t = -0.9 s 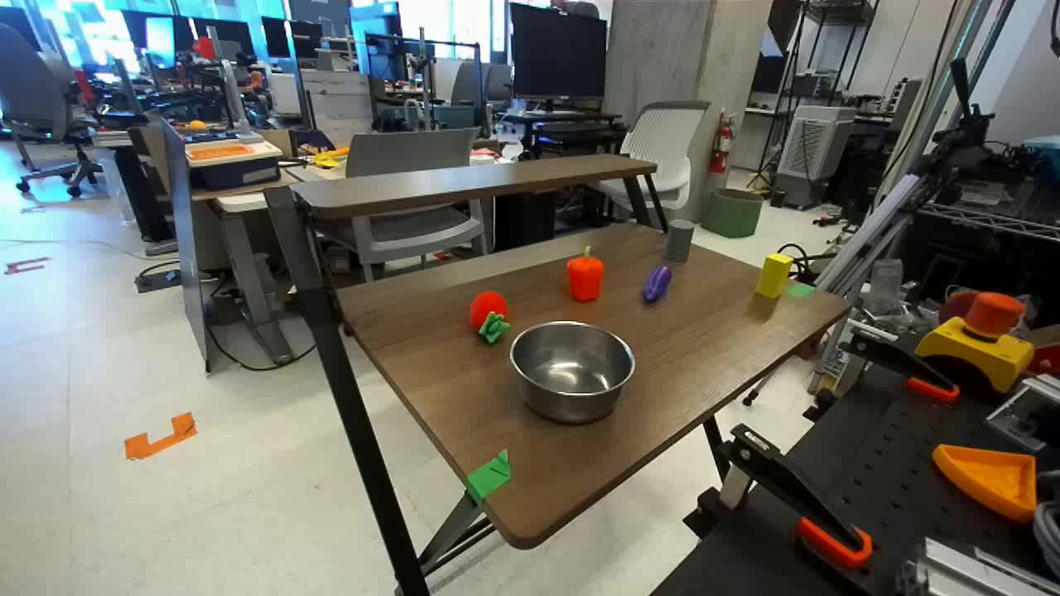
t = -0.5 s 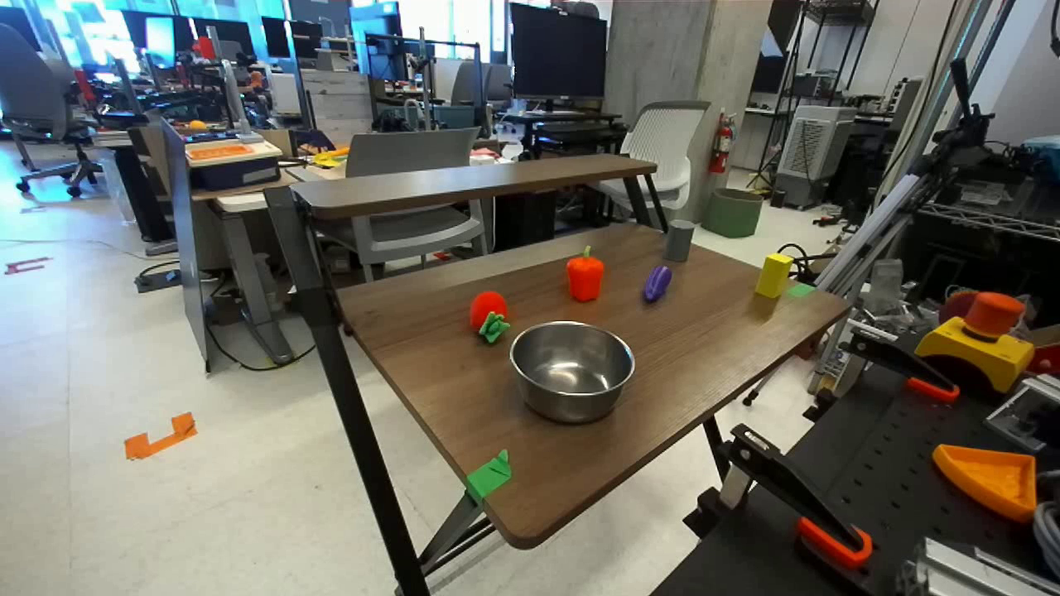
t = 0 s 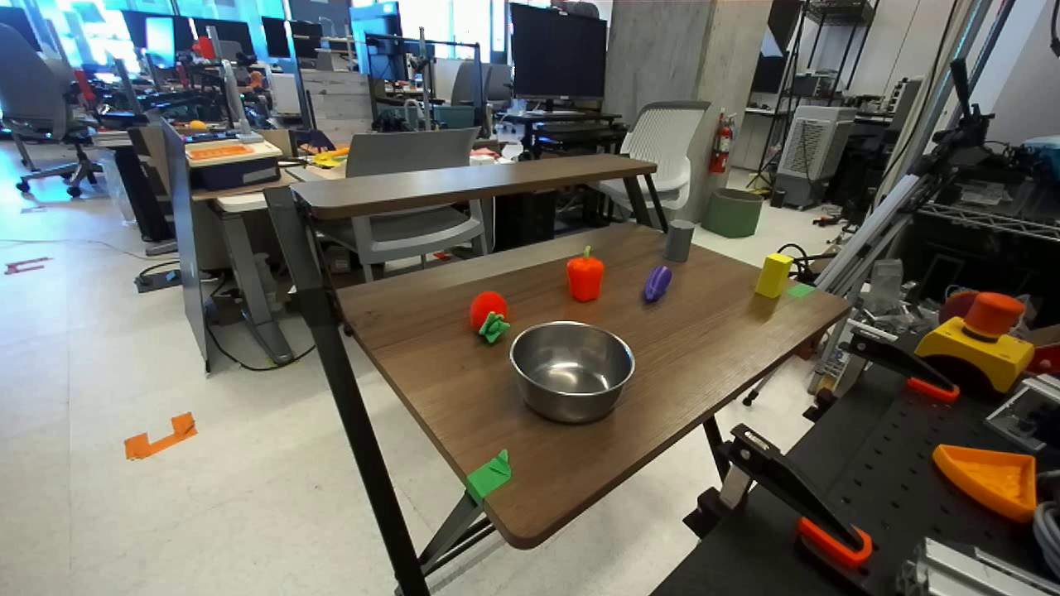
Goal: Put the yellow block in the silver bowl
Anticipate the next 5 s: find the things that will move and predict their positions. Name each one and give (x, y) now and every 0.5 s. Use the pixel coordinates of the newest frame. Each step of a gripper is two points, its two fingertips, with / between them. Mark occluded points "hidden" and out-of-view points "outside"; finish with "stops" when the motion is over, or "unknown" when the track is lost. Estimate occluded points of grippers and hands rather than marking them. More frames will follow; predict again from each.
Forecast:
yellow block: (773, 275) (773, 275) (773, 275) (773, 275) (773, 275) (773, 275) (773, 274) (773, 273) (736, 249) (676, 248) (621, 306)
gripper: outside (953, 28)/(915, 14) (920, 97)/(873, 93) (875, 154)/(828, 156) (827, 195)/(784, 203) (796, 229)/(756, 238) (786, 257)/(751, 267) (779, 272)/(764, 277) (751, 236)/(737, 240) (674, 237)/(661, 243) (607, 294)/(598, 308)

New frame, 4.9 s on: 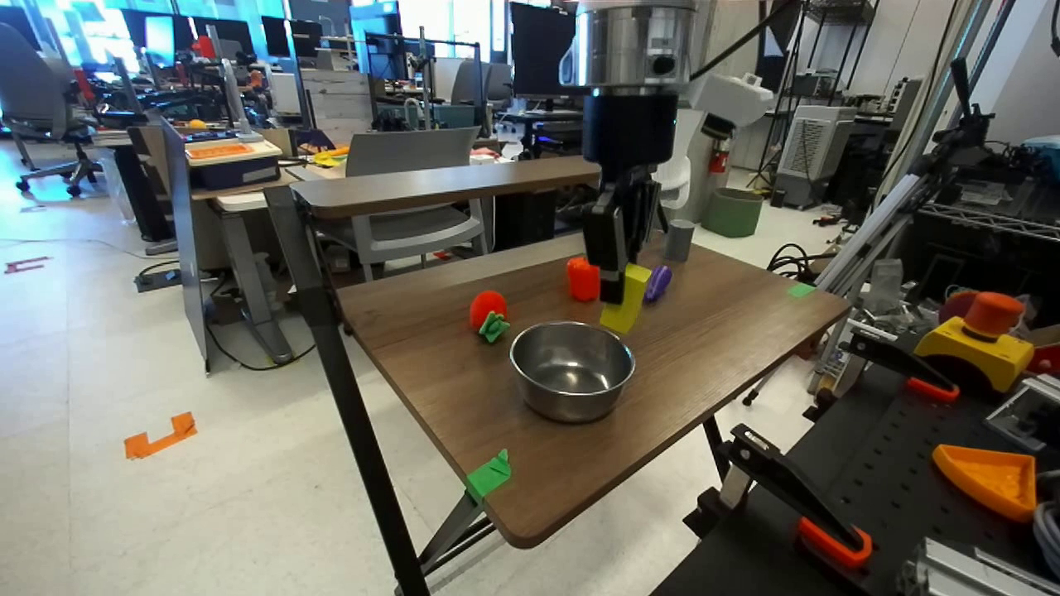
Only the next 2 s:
yellow block: (624, 298) (613, 329) (601, 359) (599, 360) (593, 364)
gripper: (623, 287)/(613, 299) (590, 320)/(582, 336) (595, 347)/(591, 366) (585, 341)/(575, 391) (612, 289)/(592, 347)

